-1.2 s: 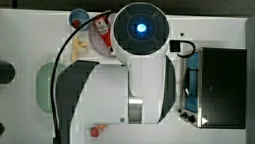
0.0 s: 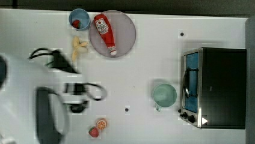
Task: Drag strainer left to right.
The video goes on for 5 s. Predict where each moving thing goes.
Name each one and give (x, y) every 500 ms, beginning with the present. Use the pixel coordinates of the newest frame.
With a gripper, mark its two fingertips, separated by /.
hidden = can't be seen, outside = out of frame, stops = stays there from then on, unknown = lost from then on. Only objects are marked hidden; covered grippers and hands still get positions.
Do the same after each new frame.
green oval strainer: (55, 88) (55, 88) (55, 88) (58, 88) (62, 88) (61, 87) (68, 86) (82, 85) (98, 84) (113, 84) (125, 85)
gripper: (79, 102)/(63, 82) (39, 110)/(31, 90) (41, 94)/(37, 76) (70, 100)/(71, 84) (72, 95)/(73, 79) (69, 93)/(70, 77) (80, 92)/(82, 76) (93, 96)/(95, 80) (108, 94)/(110, 78) (126, 92)/(127, 76) (136, 93)/(137, 77)

